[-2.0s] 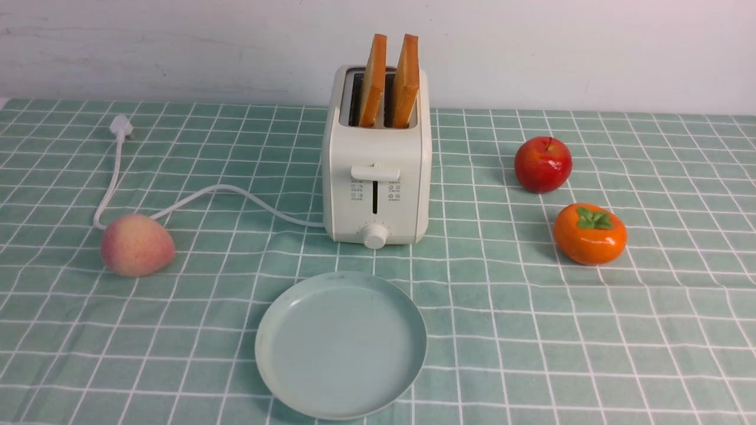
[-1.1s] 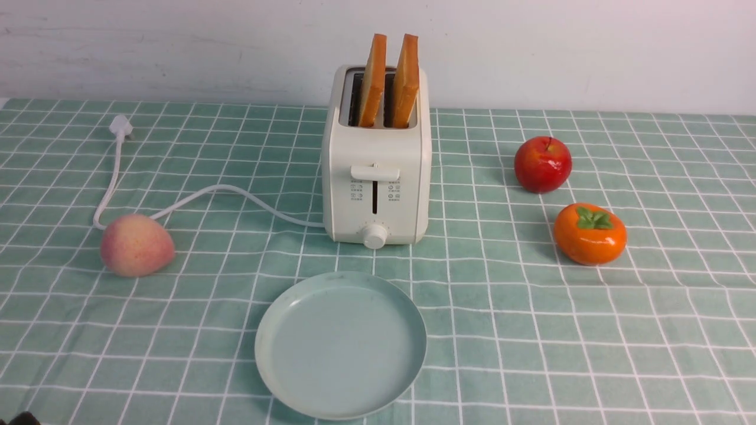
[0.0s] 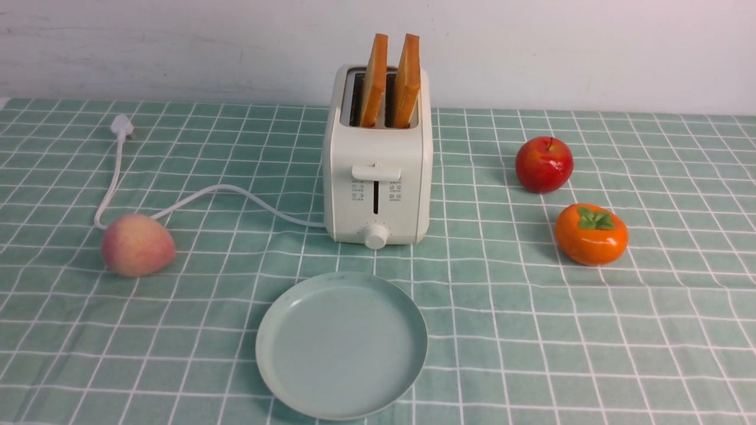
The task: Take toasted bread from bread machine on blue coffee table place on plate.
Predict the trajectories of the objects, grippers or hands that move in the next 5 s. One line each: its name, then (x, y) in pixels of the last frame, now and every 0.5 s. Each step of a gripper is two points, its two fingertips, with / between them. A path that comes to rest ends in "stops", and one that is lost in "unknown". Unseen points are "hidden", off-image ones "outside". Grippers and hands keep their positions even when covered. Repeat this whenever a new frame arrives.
slice of toast: (373, 92) (373, 92) (373, 92) (373, 92) (366, 92) (331, 94) (315, 280) (370, 328) (364, 329) (343, 332) (343, 332)
robot's left gripper: outside (272, 174)/(272, 174) (368, 67)/(377, 67) (357, 85)/(401, 84) (369, 98)/(391, 98) (336, 29)/(346, 31) (304, 252)/(313, 254) (348, 303)/(356, 303) (310, 324)/(335, 330) (221, 300)/(259, 309) (150, 285)/(150, 285)
robot's right gripper: outside outside outside outside outside outside outside outside outside outside (658, 182)/(666, 183)

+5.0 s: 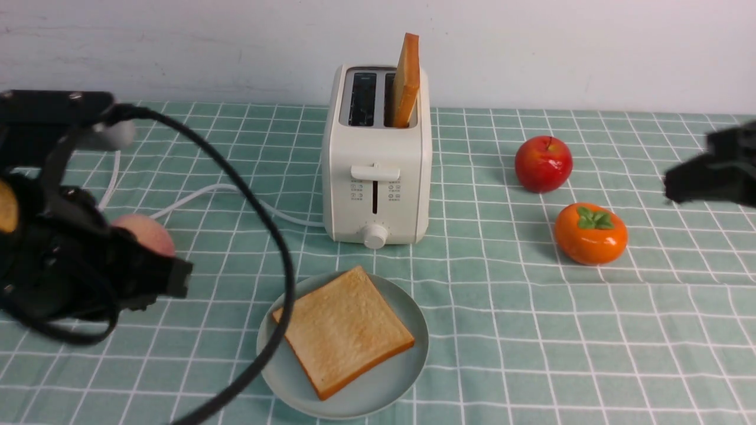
slice of toast: (405, 92) (405, 92) (409, 105) (426, 169) (444, 233) (346, 303) (366, 312) (371, 327) stops
robot's left gripper: (150, 285)/(150, 285) (53, 398)/(53, 398) (34, 407)/(34, 407) (31, 407)/(31, 407) (54, 413)/(54, 413) (55, 408)/(55, 408) (55, 409)/(55, 409) (53, 410)/(53, 410) (54, 391)/(54, 391) (52, 353)/(53, 353) (52, 349)/(54, 349)
robot's right gripper: (658, 182)/(666, 183) (428, 78)/(462, 80) (399, 90)/(407, 90) outside (472, 205)/(479, 207) (372, 281)/(378, 285) (392, 283)/(421, 291) (577, 161)/(579, 161) outside outside outside

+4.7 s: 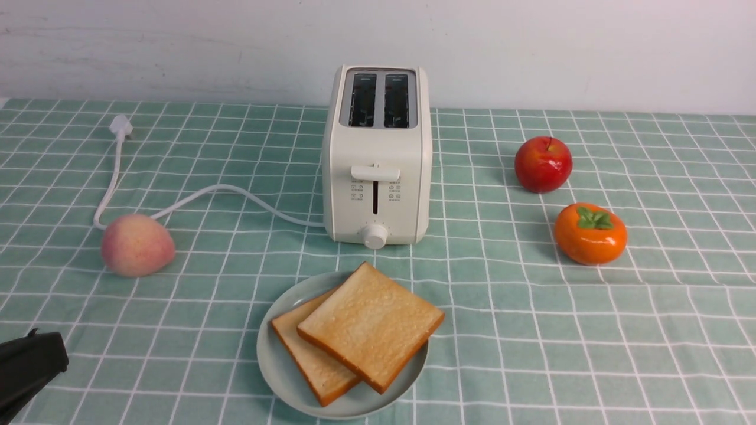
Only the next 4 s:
robot's left gripper: (52, 349)/(53, 349) (51, 349)/(54, 349) (46, 350)/(50, 350) outside outside stops

